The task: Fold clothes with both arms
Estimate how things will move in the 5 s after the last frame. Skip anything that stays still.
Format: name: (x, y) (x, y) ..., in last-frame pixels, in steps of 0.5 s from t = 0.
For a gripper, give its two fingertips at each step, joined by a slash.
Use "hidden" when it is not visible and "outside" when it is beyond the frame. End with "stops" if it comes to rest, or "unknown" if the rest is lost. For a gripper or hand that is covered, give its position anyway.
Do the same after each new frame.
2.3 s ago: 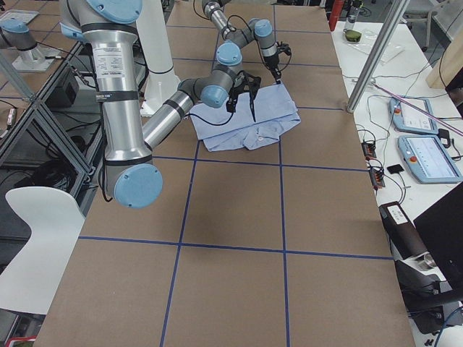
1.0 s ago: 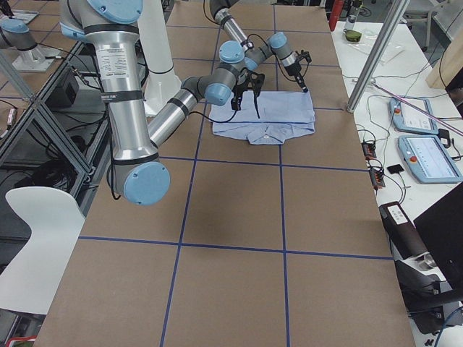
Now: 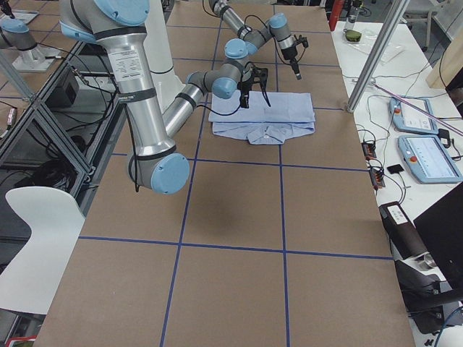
robot's left gripper: (298, 75)/(300, 80) (286, 58)/(285, 64) (280, 53)/(280, 59) stops
robot's right gripper: (249, 91)/(247, 107) (252, 90)/(251, 104) (250, 94)/(251, 105) (258, 96)/(261, 105) (262, 97)/(266, 105) (262, 102)/(267, 109) (262, 106)/(266, 113) (261, 108)/(265, 114) (261, 108)/(266, 115) (262, 109)/(267, 115) (265, 111)/(270, 117)

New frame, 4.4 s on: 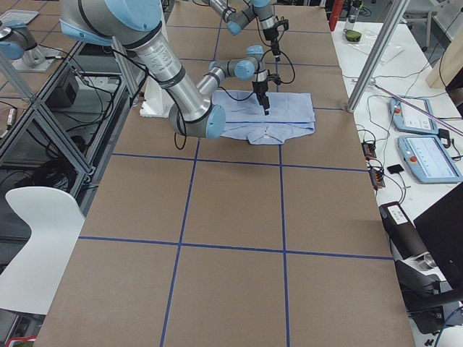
robot's right gripper: (262, 109)/(267, 115) (265, 110)/(270, 116) (265, 113)/(271, 119) (265, 110)/(271, 116) (266, 110)/(270, 115) (266, 112)/(268, 114) (263, 111)/(265, 114) (263, 112)/(264, 113) (263, 112)/(263, 112) (266, 117)/(266, 117) (269, 123)/(269, 123)

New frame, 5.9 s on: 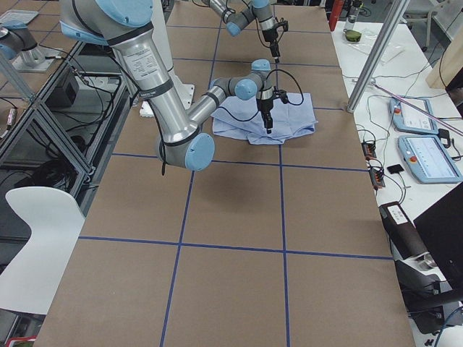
robot's right gripper: (267, 129)/(269, 133) (266, 124)/(270, 133) (259, 117)/(263, 127) (246, 113)/(248, 123) (240, 112)/(243, 122) (239, 112)/(241, 122) (234, 107)/(237, 116) (226, 105)/(229, 115) (225, 108)/(228, 118) stops

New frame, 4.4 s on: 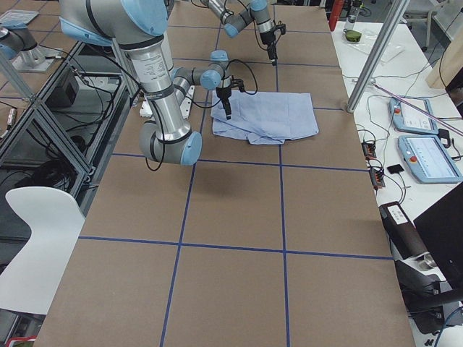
robot's right gripper: (225, 110)/(229, 119) (226, 111)/(229, 120) (227, 112)/(230, 121) (225, 113)/(228, 122) (223, 110)/(226, 119) (224, 113)/(225, 115) (224, 111)/(224, 111) (223, 110)/(223, 110) (221, 115)/(221, 115) (218, 119)/(218, 120) (217, 124)/(217, 127)

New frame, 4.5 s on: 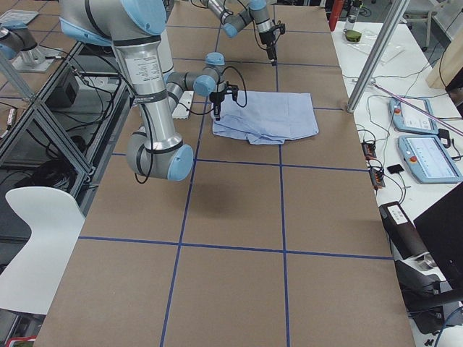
robot's left gripper: (275, 60)/(274, 66) (276, 61)/(275, 66) (276, 61)/(275, 66) (276, 61)/(274, 66) (275, 61)/(274, 66) (265, 64)/(266, 67) (237, 74)/(239, 78) (220, 86)/(222, 92) (218, 91)/(220, 95) stops
robot's right gripper: (218, 120)/(218, 120) (217, 124)/(217, 127) (217, 125)/(214, 136) (214, 131)/(211, 143) (214, 126)/(211, 139) (216, 117)/(213, 131) (218, 109)/(216, 123) (220, 105)/(217, 120) stops

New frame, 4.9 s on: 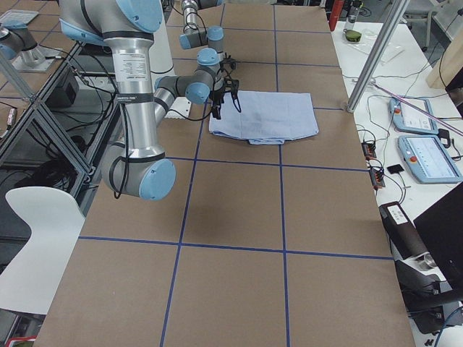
robot's right gripper: (222, 104)/(219, 119) (222, 104)/(219, 119) (222, 105)/(219, 120) (221, 110)/(215, 124) (217, 114)/(209, 126) (217, 117)/(210, 129) (219, 120)/(211, 132) (220, 121)/(212, 132) (220, 121)/(212, 132) (220, 124)/(213, 133) (219, 126)/(214, 132)

